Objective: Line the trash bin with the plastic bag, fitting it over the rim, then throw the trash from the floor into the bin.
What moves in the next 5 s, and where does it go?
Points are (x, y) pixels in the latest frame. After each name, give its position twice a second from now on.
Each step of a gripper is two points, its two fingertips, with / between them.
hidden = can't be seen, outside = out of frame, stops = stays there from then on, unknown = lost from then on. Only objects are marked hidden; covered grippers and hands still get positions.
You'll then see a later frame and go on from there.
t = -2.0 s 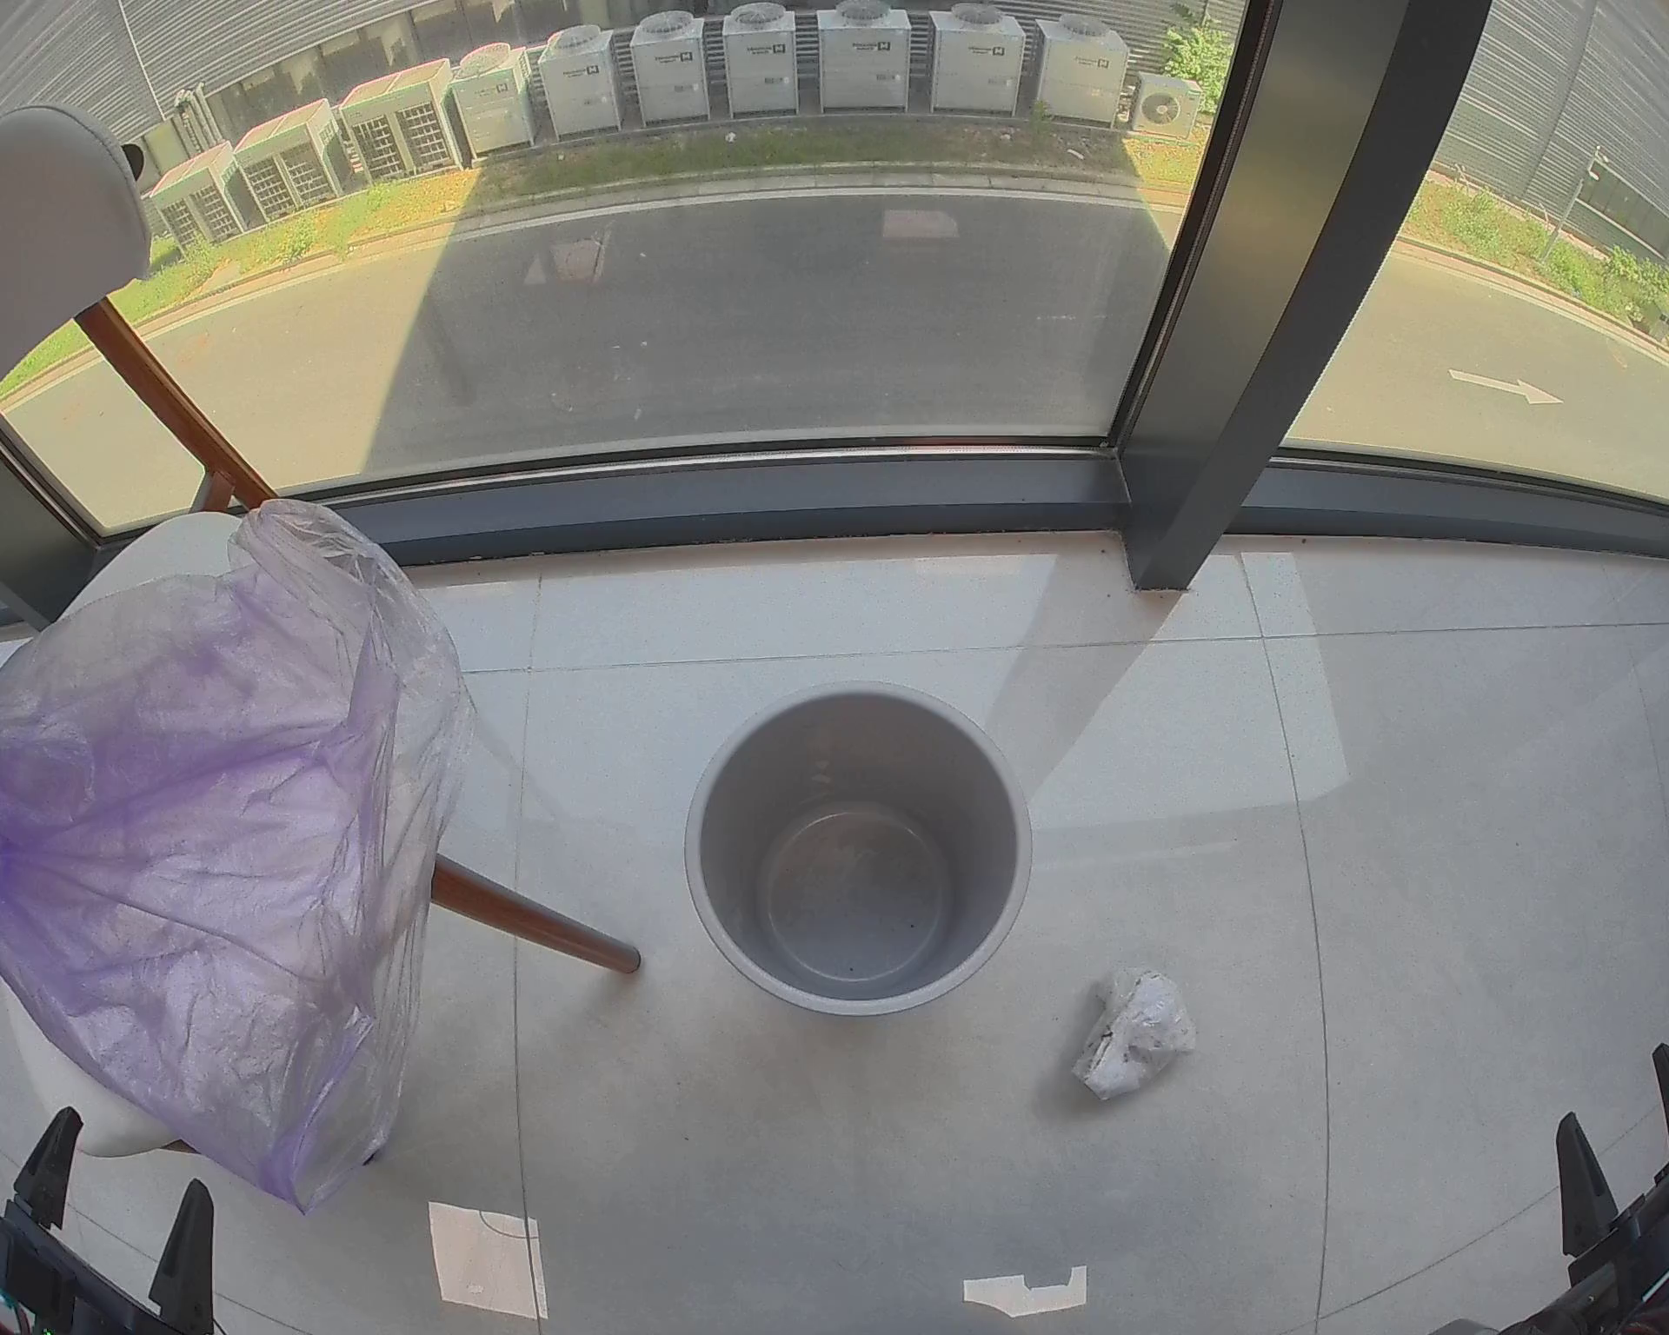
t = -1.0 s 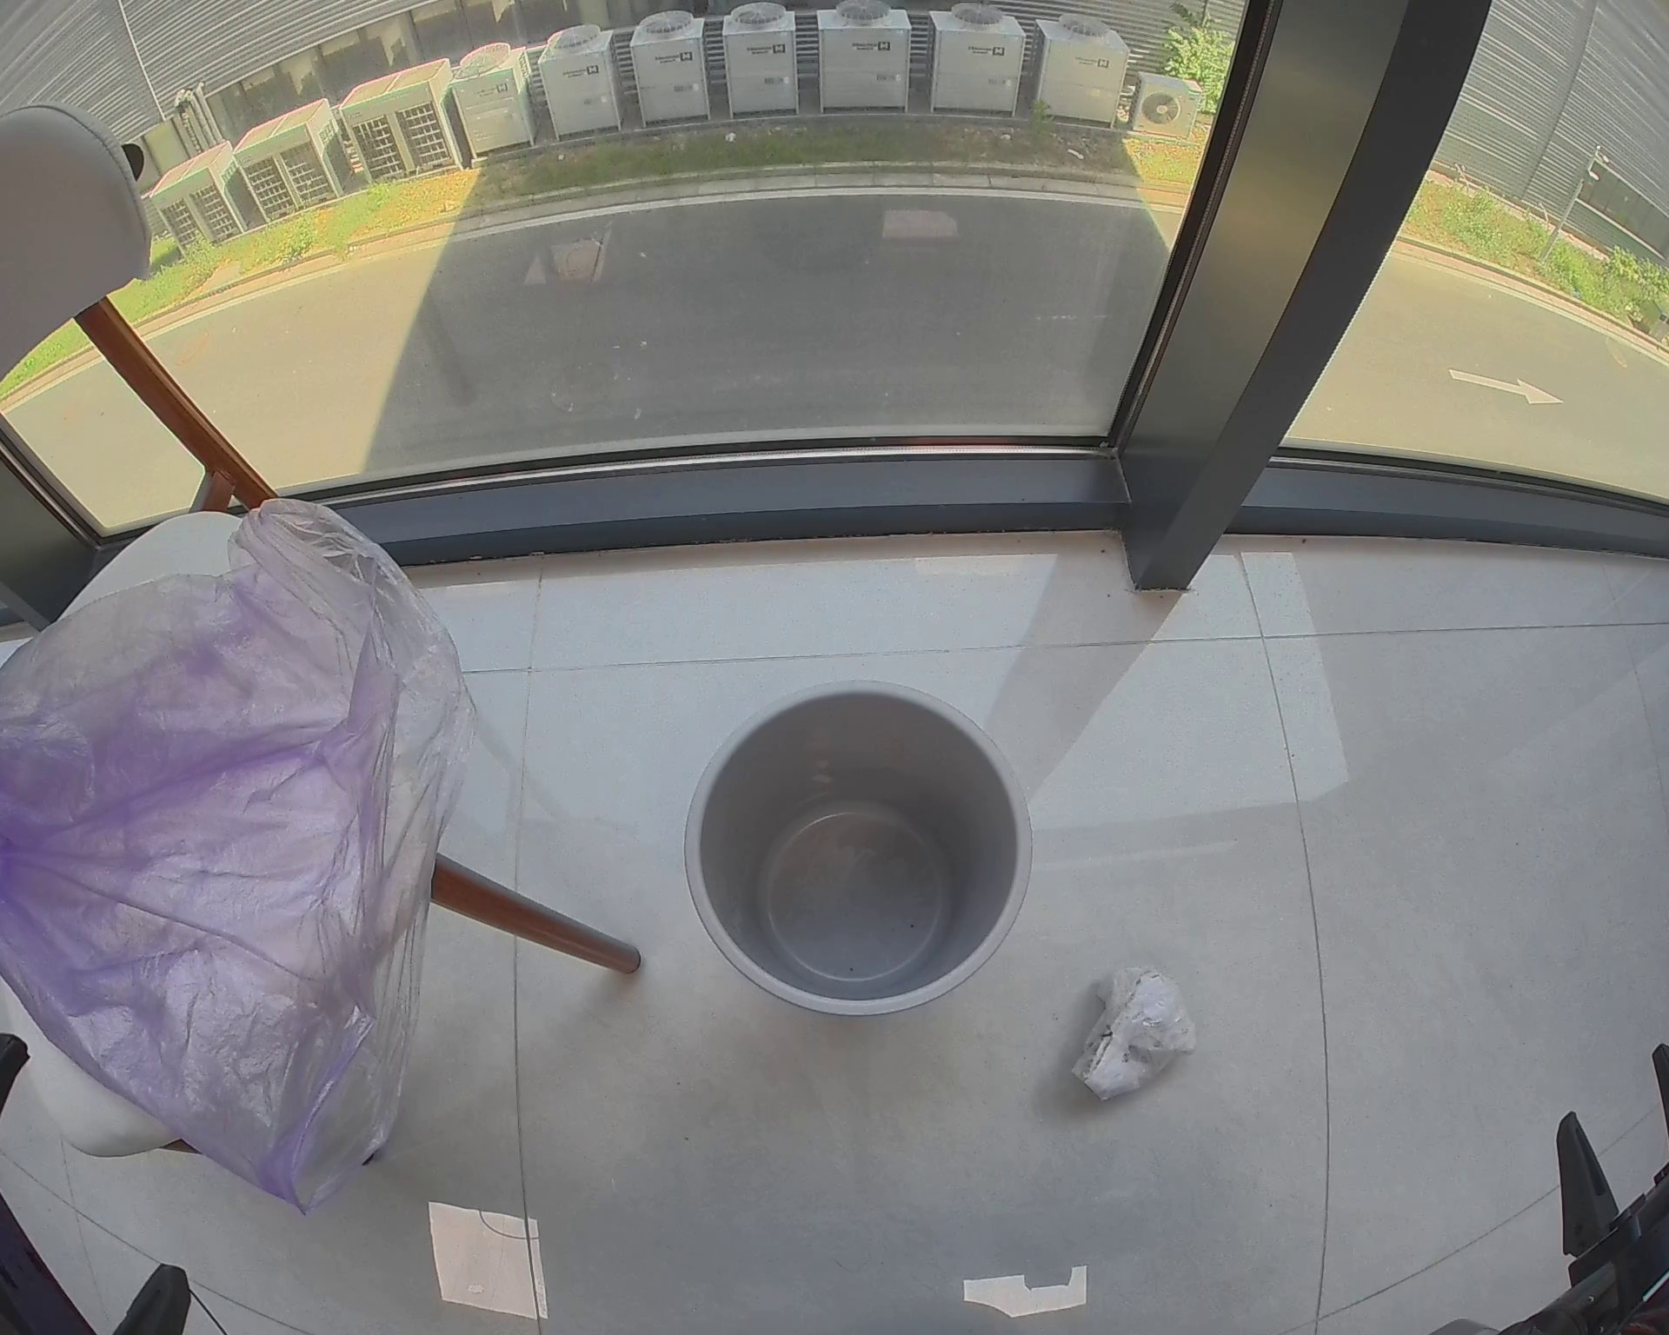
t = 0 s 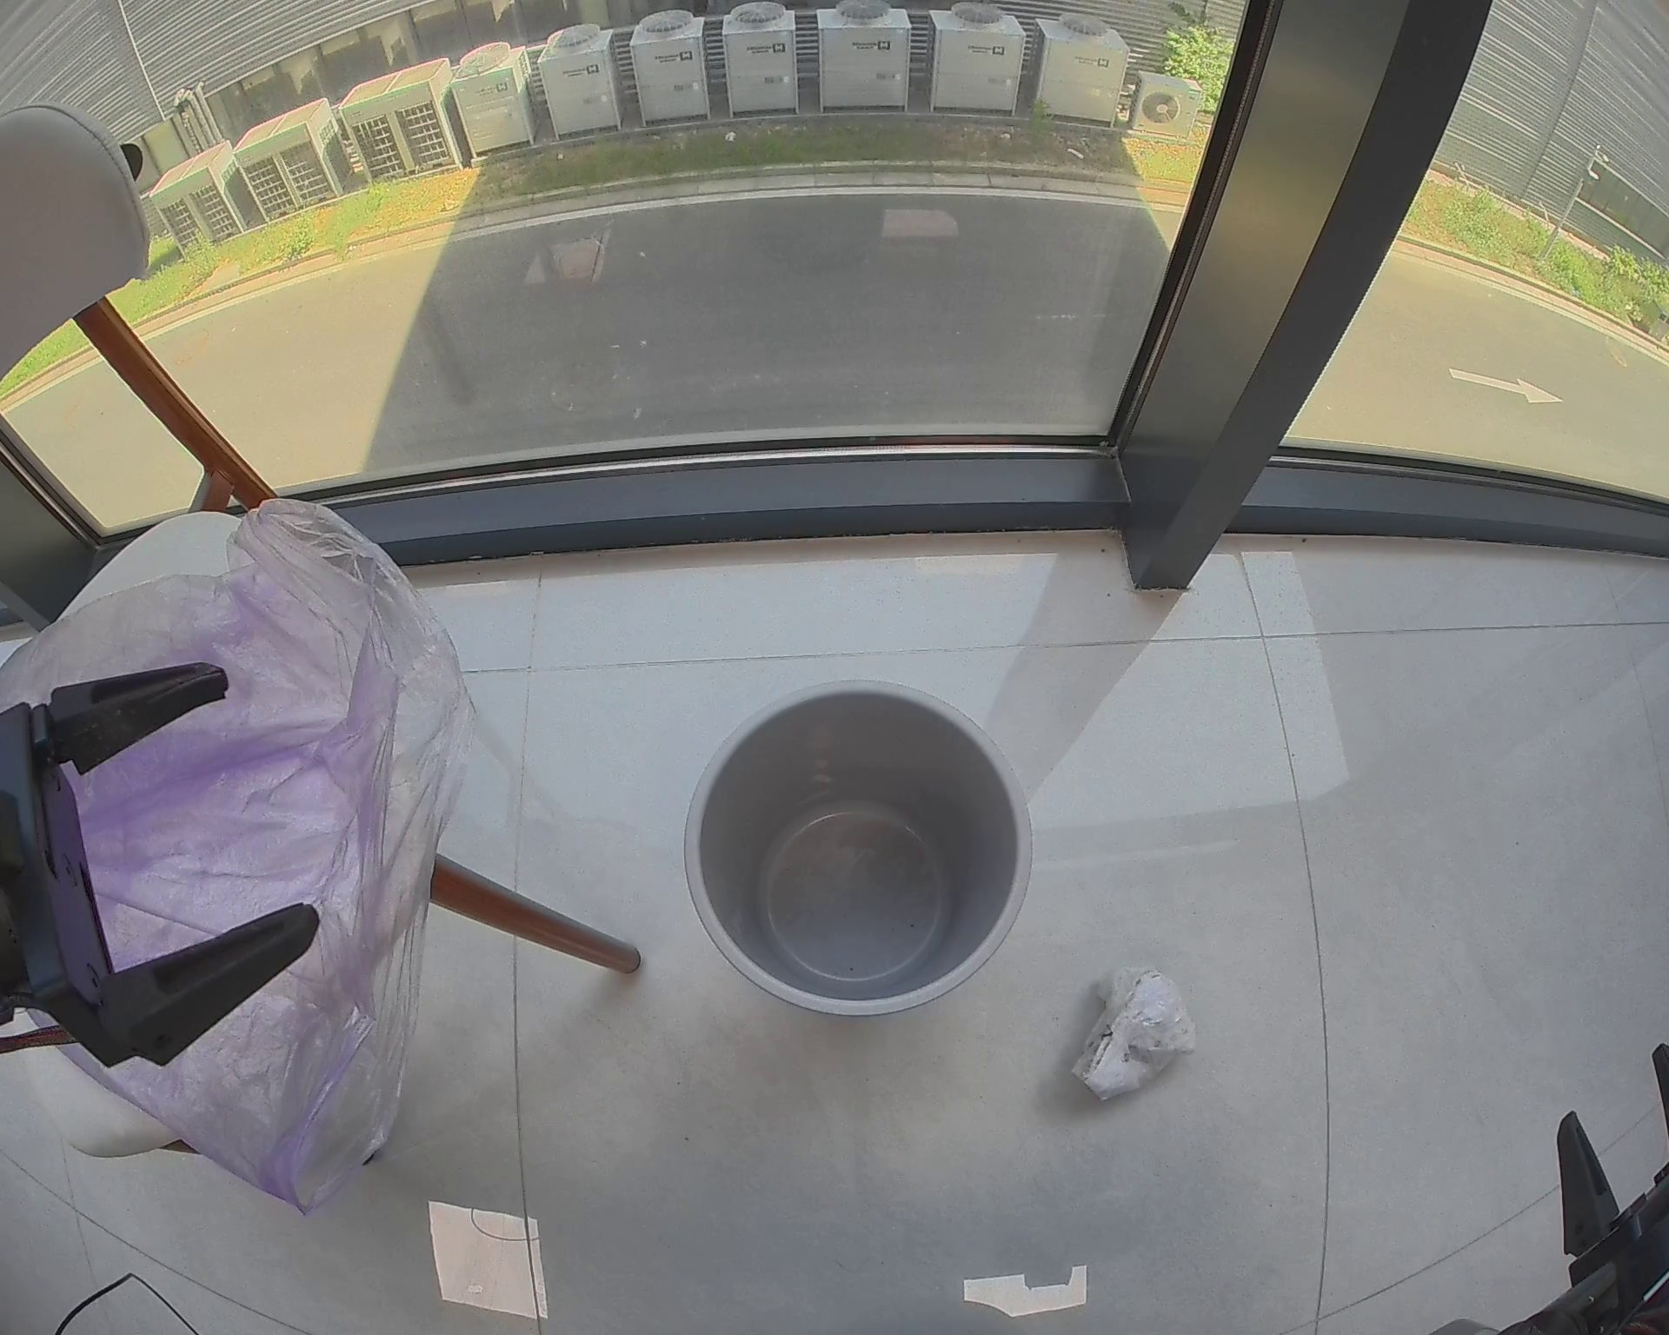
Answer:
purple plastic bag: (229, 840) (229, 840) (229, 840) (229, 840) (229, 844) (236, 845) (214, 833) (172, 814) (193, 779) (251, 721) (327, 651)
robot's left gripper: (217, 674)/(305, 892) (309, 631)/(430, 792) (272, 710)/(441, 808) (315, 737)/(487, 836) (322, 749)/(487, 840) (372, 774)/(422, 801) (349, 738)/(358, 742) (210, 695)/(219, 699) (208, 653)/(214, 656) (217, 561)/(218, 568) (328, 529)/(325, 538)

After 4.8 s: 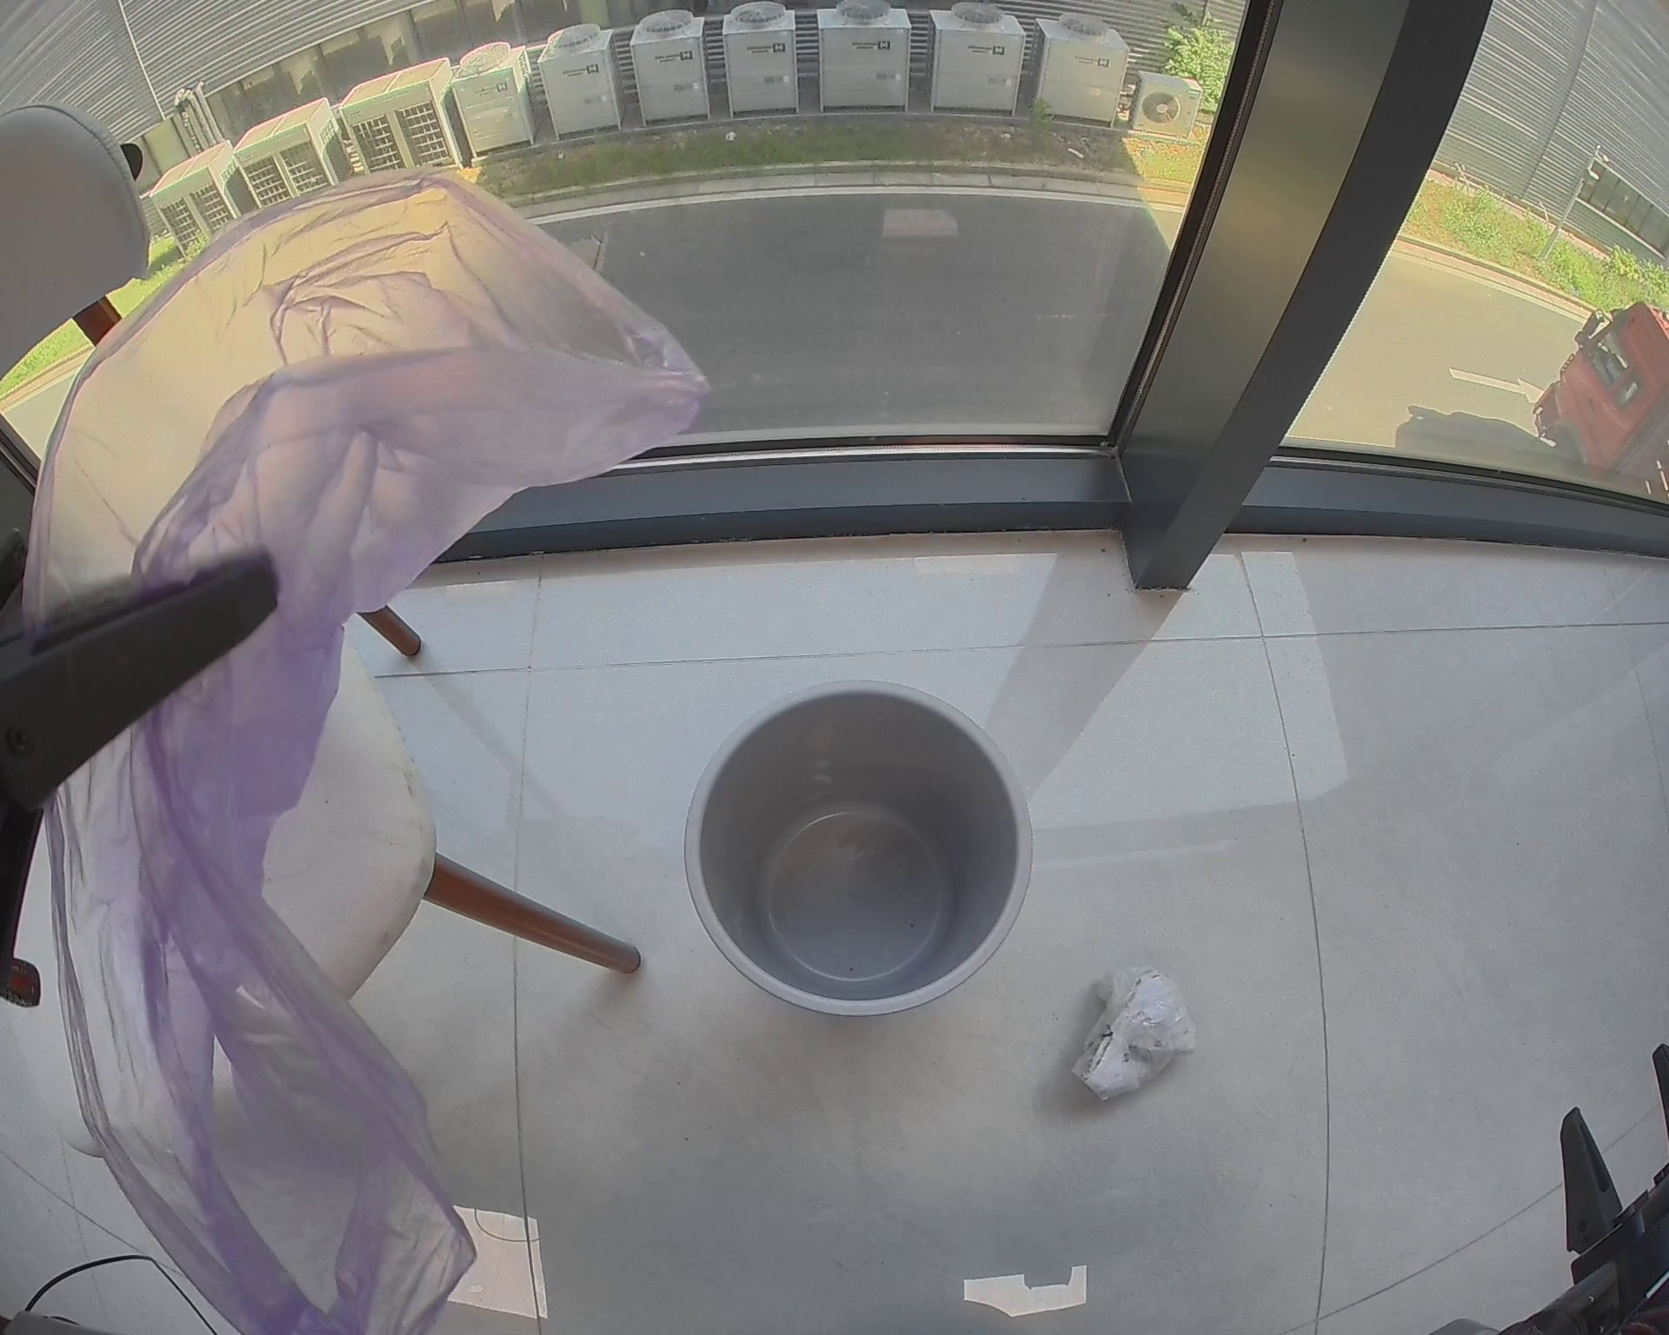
purple plastic bag: (287, 691) (373, 605) (707, 595) (852, 668) (861, 770) (804, 728) (744, 676) (781, 704) (823, 738) (855, 768) (822, 768)
robot's left gripper: (267, 560)/(266, 570) (374, 384)/(368, 382) (834, 271)/(842, 266) (917, 431)/(927, 431) (891, 532)/(901, 536) (762, 487)/(769, 488) (769, 515)/(777, 517) (831, 585)/(838, 589) (881, 642)/(889, 645) (850, 663)/(858, 667) (793, 664)/(801, 666)

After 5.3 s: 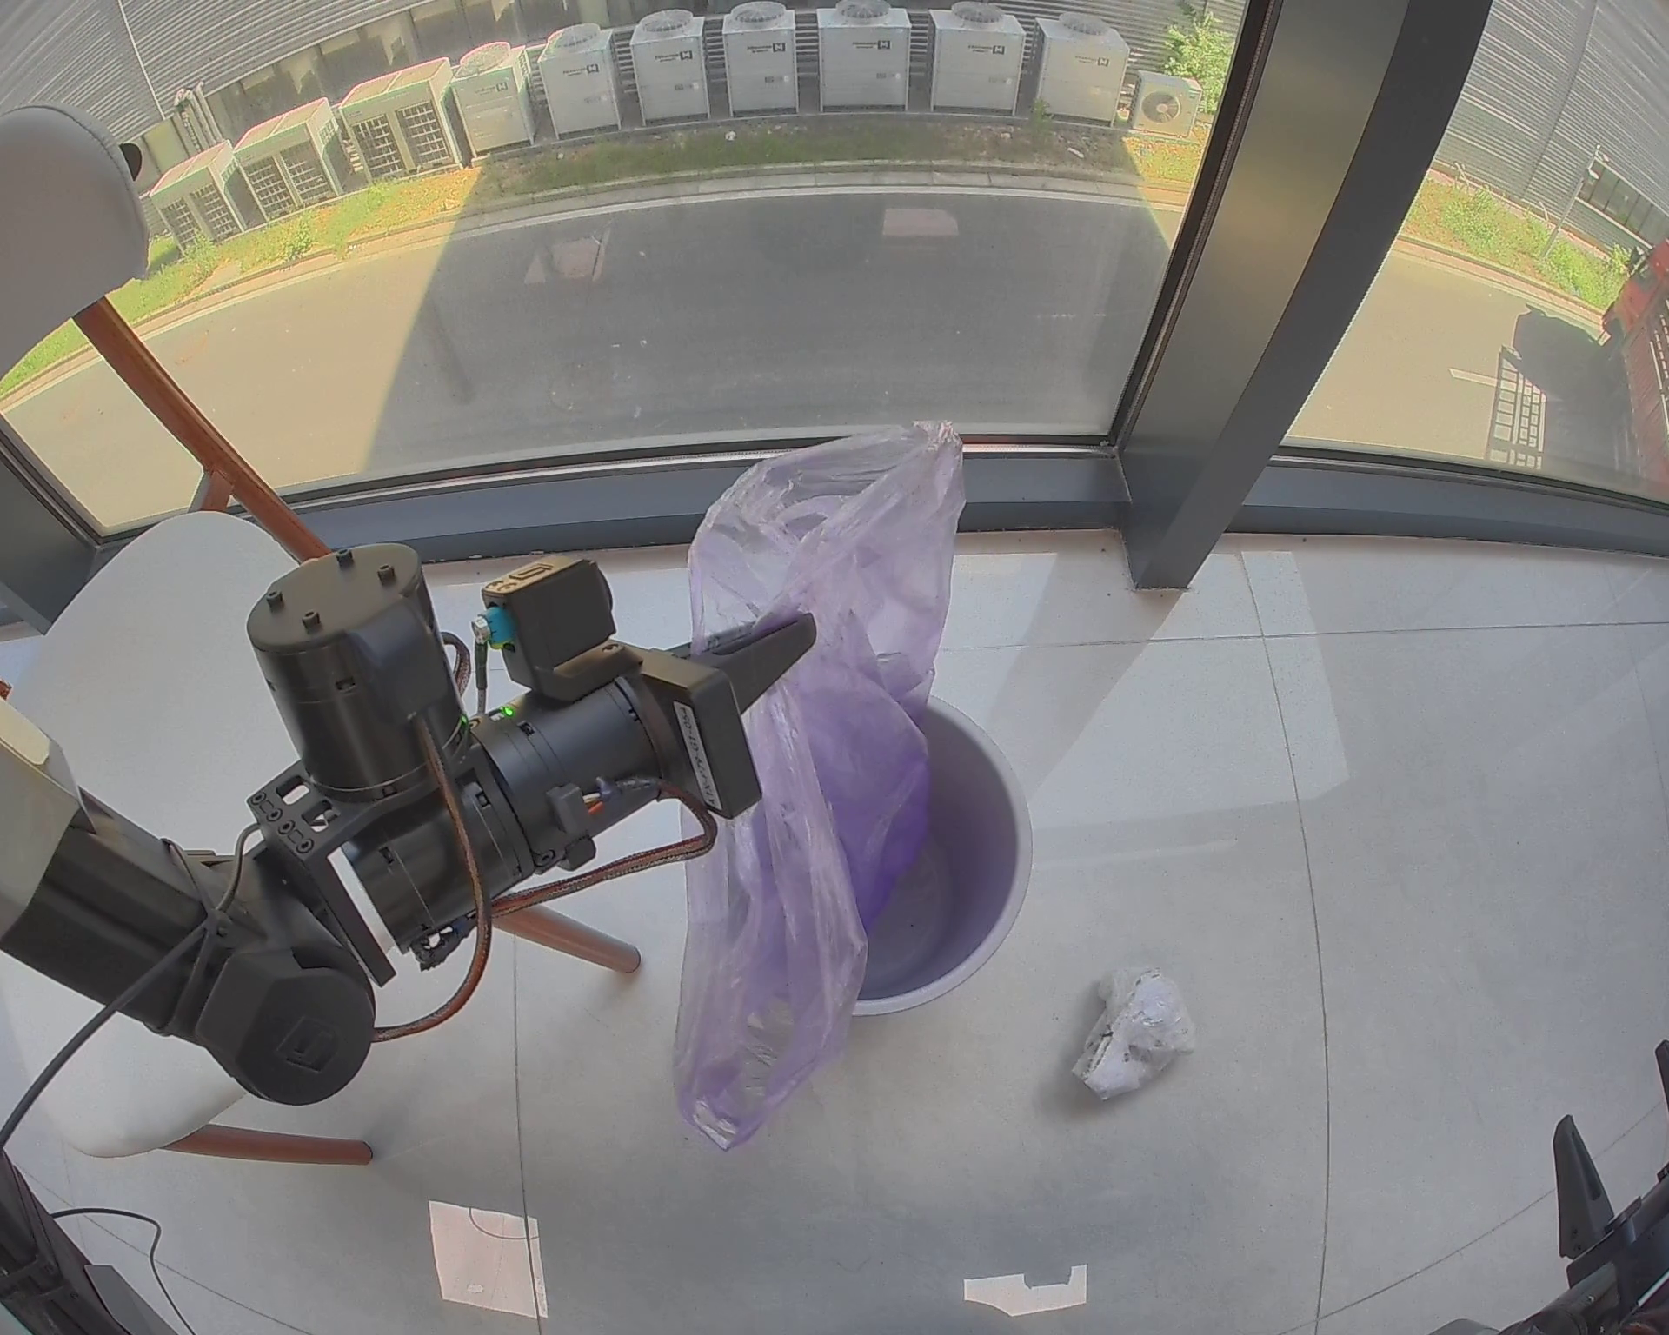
purple plastic bag: (808, 751) (827, 790) (819, 800) (827, 829) (840, 860) (836, 862) (834, 861) (849, 846) stops
robot's left gripper: (790, 623)/(799, 624) (793, 688)/(801, 690) (779, 696)/(787, 699) (799, 760)/(807, 765) (813, 811)/(821, 817) (814, 812)/(822, 818) (813, 812)/(821, 817) (813, 798)/(839, 814) (730, 809)/(876, 903) (638, 814)/(789, 900) (598, 827)/(747, 914)
robot's right gripper: (1566, 1124)/(1660, 1055) (1626, 1068)/outside (1637, 927)/(1608, 925) (1382, 850)/(1405, 914) (1076, 712)/(1168, 803) (914, 656)/(1020, 758) (912, 727)/(917, 731) (941, 709)/(946, 712) (994, 688)/(999, 692) stops

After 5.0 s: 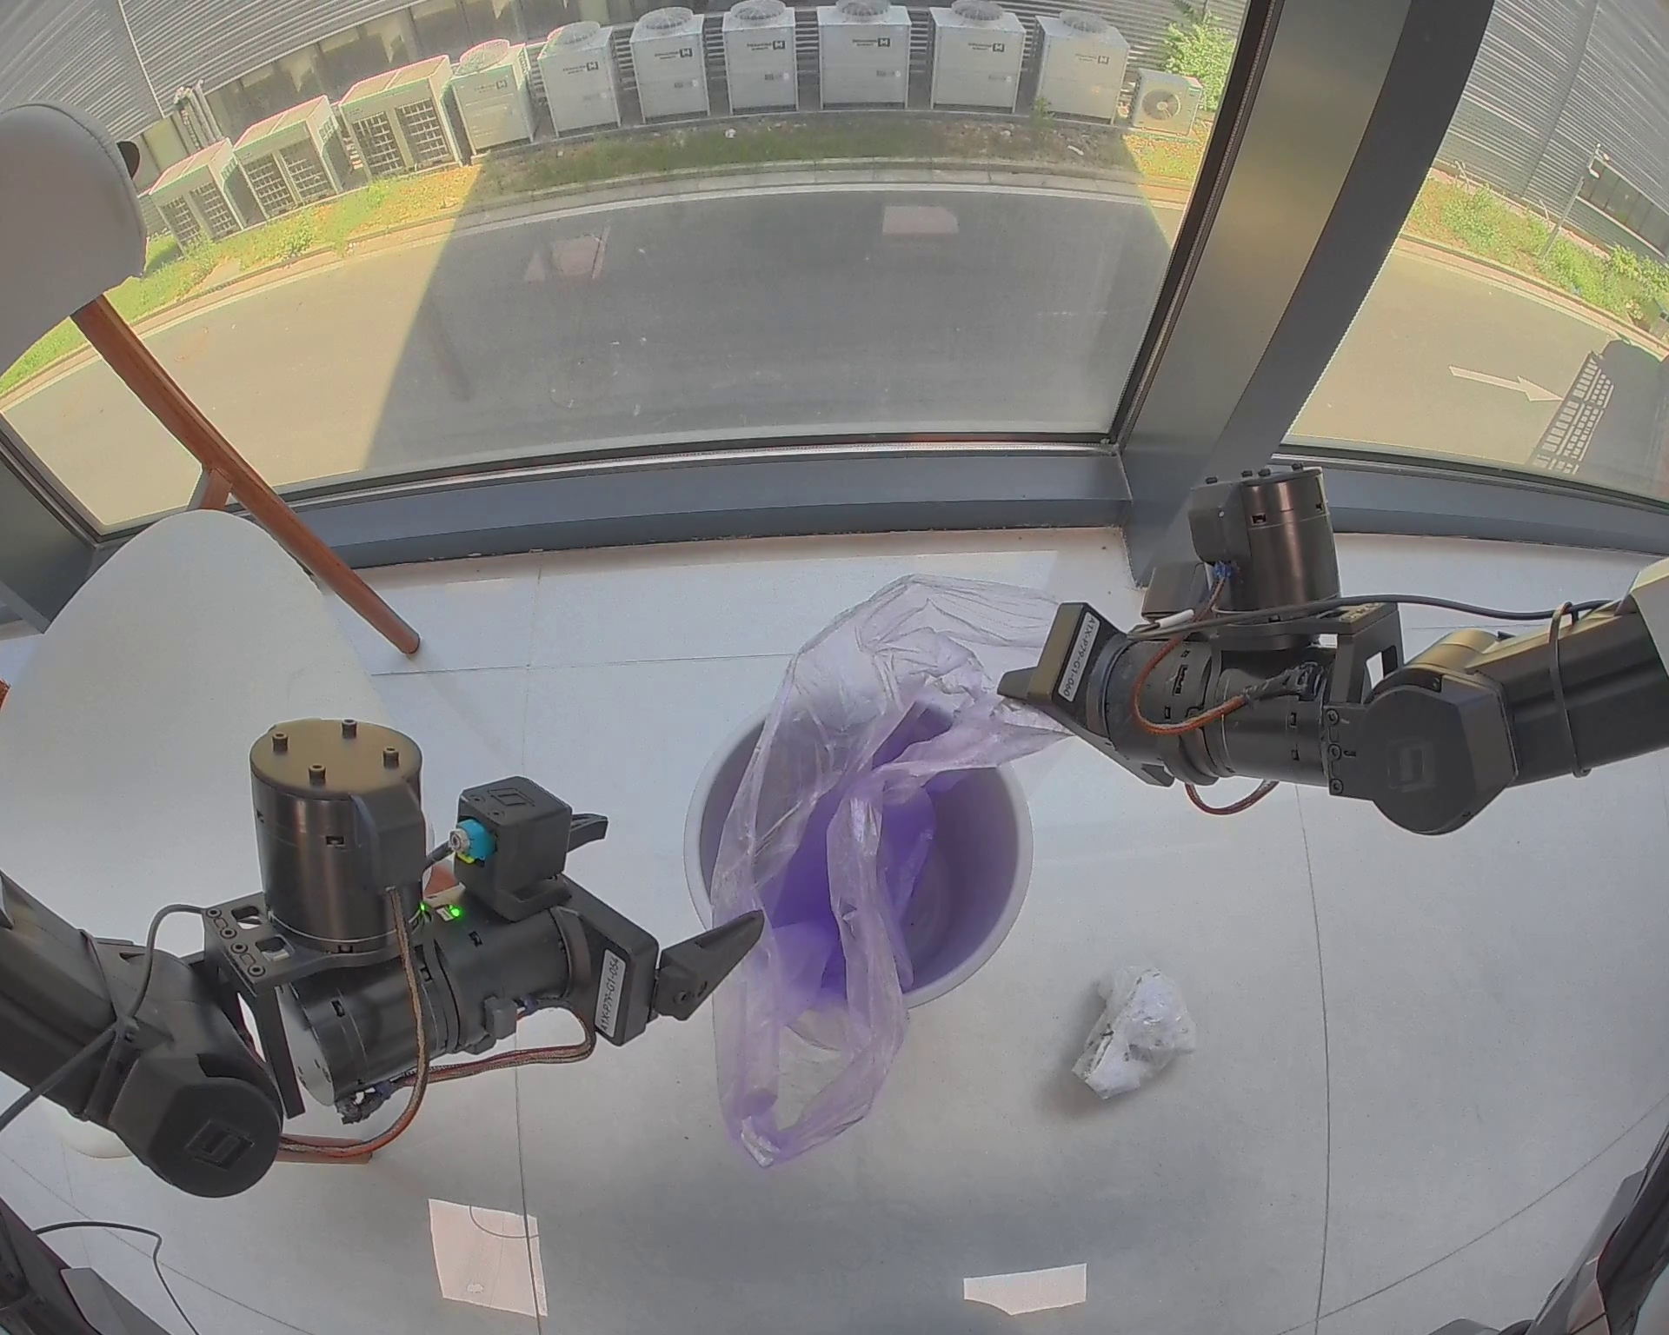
purple plastic bag: (850, 834) (859, 840) (871, 844) (894, 842) (915, 846) (924, 885) (929, 937) (930, 939) (911, 889) (899, 875) (896, 915)
robot's left gripper: (598, 827)/(747, 914) (715, 857)/(741, 872) (686, 810)/(693, 813) (670, 698)/(677, 700) (682, 661)/(689, 663) (685, 671)/(692, 673) (684, 772)/(691, 774) (696, 761)/(703, 764) (689, 715)/(695, 718) (687, 738)/(692, 740) (678, 798)/(684, 801)
robot's right gripper: (1005, 690)/(1010, 693) (1001, 706)/(1007, 708) (1059, 767)/(1064, 766) (1163, 858)/(1167, 855) (1166, 883)/(1170, 880) (1162, 948)/(1166, 945) (1172, 977)/(1177, 975) (1142, 910)/(1146, 908) (1132, 858)/(1136, 857) (1135, 892)/(1139, 891) (1105, 955)/(1109, 953)

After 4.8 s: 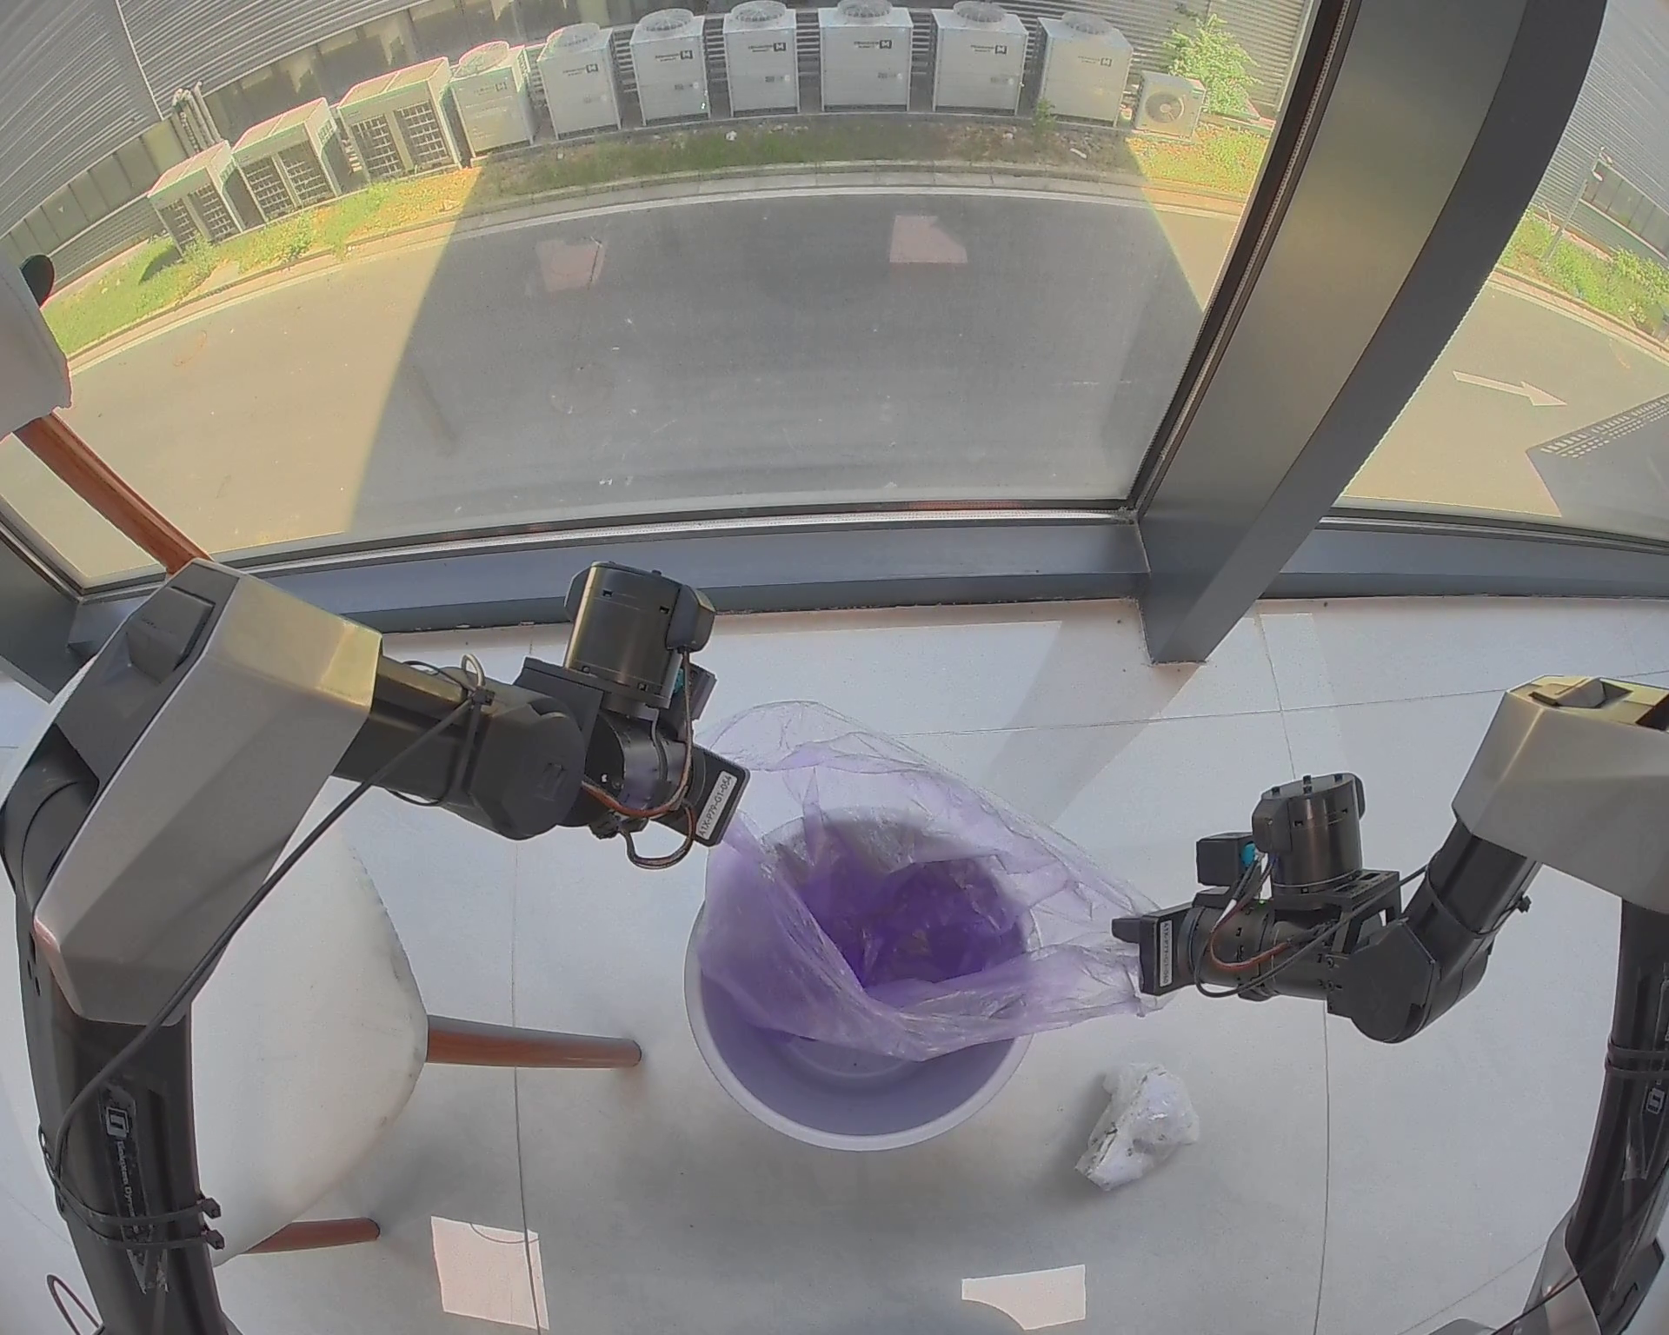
purple plastic bag: (897, 897) (893, 942) (899, 958) (904, 959) (905, 958) (905, 954) (905, 954) (820, 878) (768, 830) stops
robot's left gripper: (684, 771)/(690, 774) (670, 846)/(676, 850) (667, 846)/(672, 849) (604, 813)/(722, 865) (586, 730)/(728, 751) (625, 898)/(782, 838) (776, 972)/(851, 788) (796, 917)/(802, 737) (715, 954)/(800, 798) (513, 962)/(628, 851) (564, 873)/(667, 777)
robot's right gripper: (1118, 929)/(1122, 928) (1098, 987)/(1102, 985) (1074, 944)/(1165, 932) (1133, 864)/(1213, 882) (1151, 837)/(1224, 871) (1139, 838)/(1223, 877) (1152, 868)/(1236, 908) (1137, 890)/(1226, 926) (1108, 902)/(1200, 940) (1093, 915)/(1188, 950) (1086, 929)/(1182, 962)

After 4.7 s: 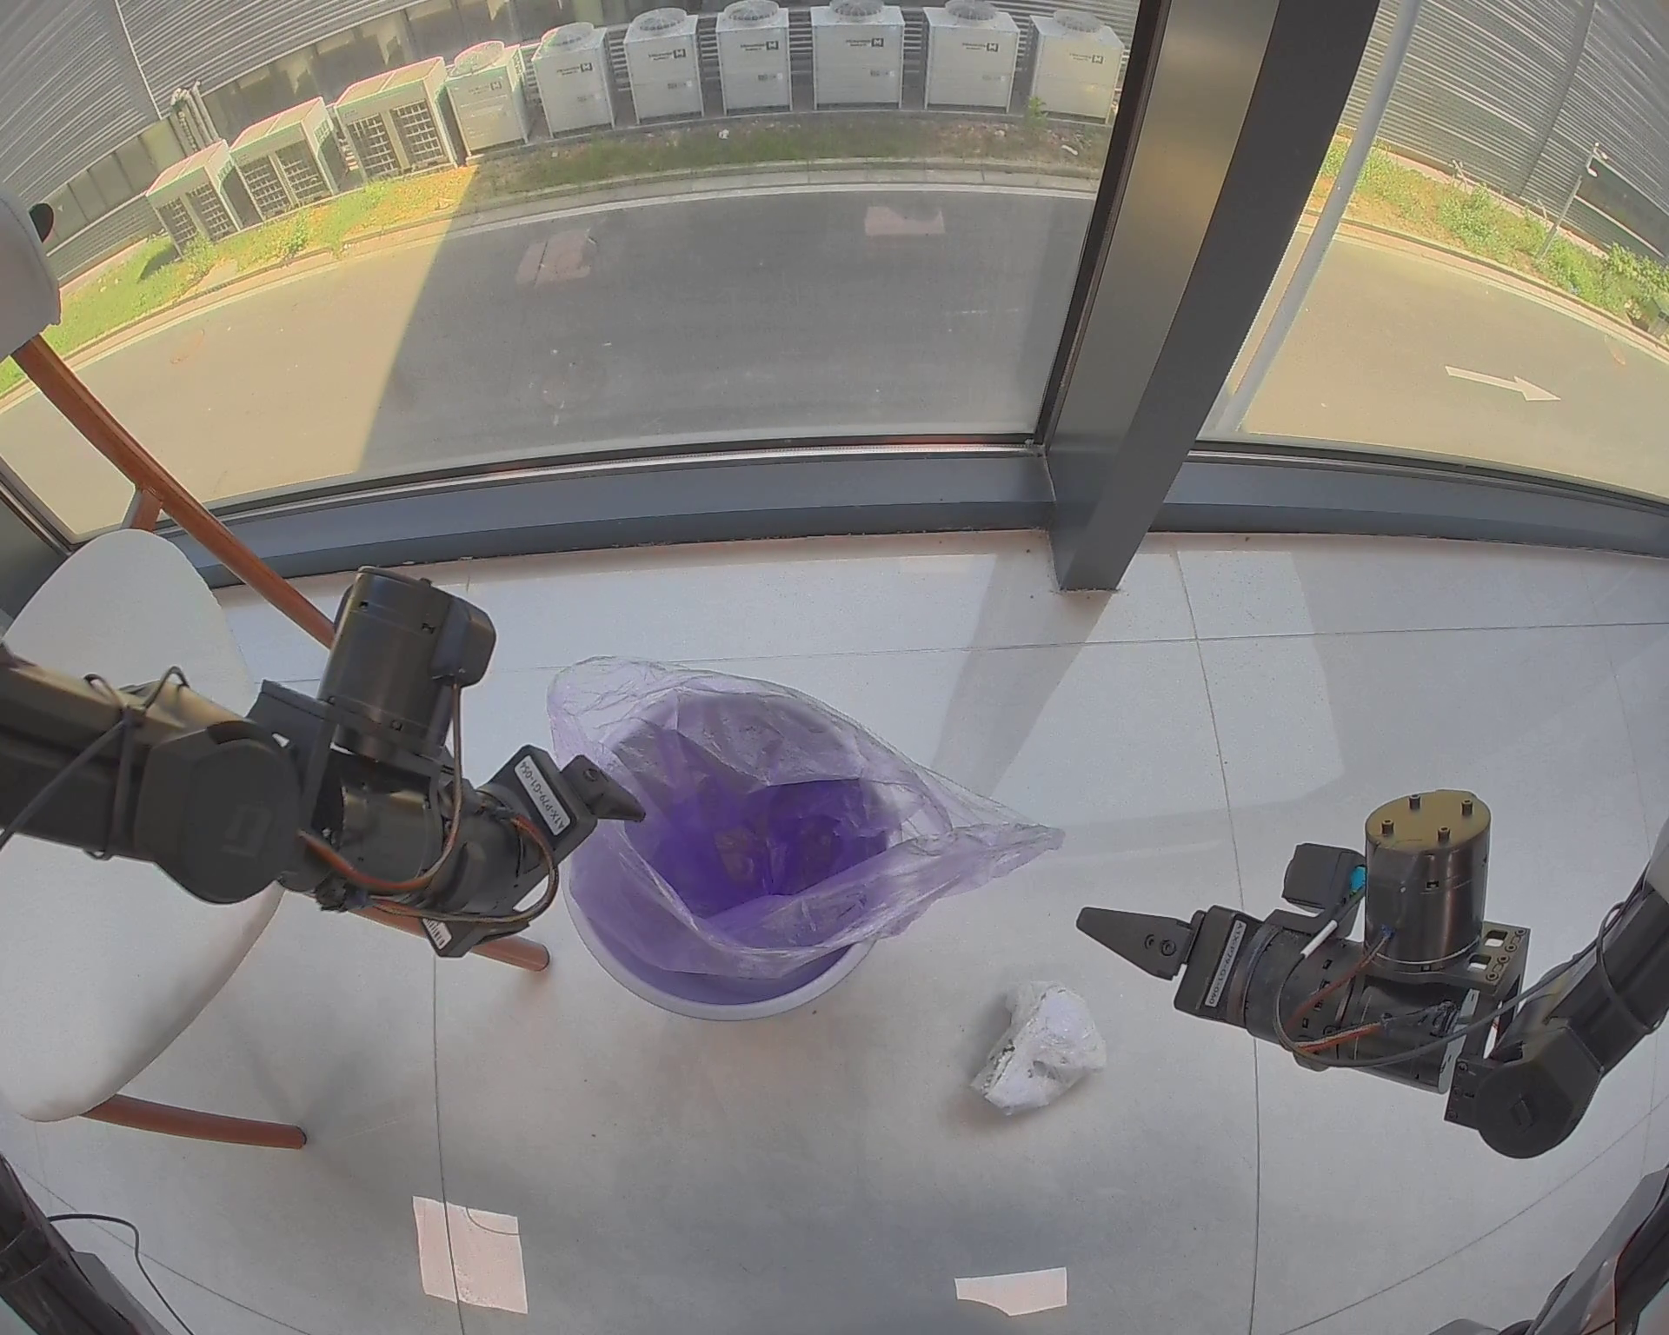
purple plastic bag: (761, 824) (758, 830) (750, 836) (735, 840) (740, 842) (739, 886) (738, 897) (742, 876) (744, 869) stops
robot's left gripper: (520, 919)/(631, 817) (607, 860)/(647, 823) (573, 902)/(578, 898) (561, 912)/(566, 907) (545, 925)/(550, 921) (511, 1002)/(516, 999) (504, 995)/(510, 992) (524, 990)/(529, 988) (532, 1012)/(537, 1010) stops
robot's right gripper: (1088, 921)/(1183, 955) (1086, 930)/(1182, 963) (999, 929)/(1098, 975) (862, 822)/(961, 896) (891, 904)/(896, 907) (837, 1023)/(842, 1025) (830, 1070)/(836, 1072) (884, 1042)/(889, 1044) (913, 1022)/(918, 1023) (910, 1007)/(916, 1008) (857, 983)/(965, 1009)

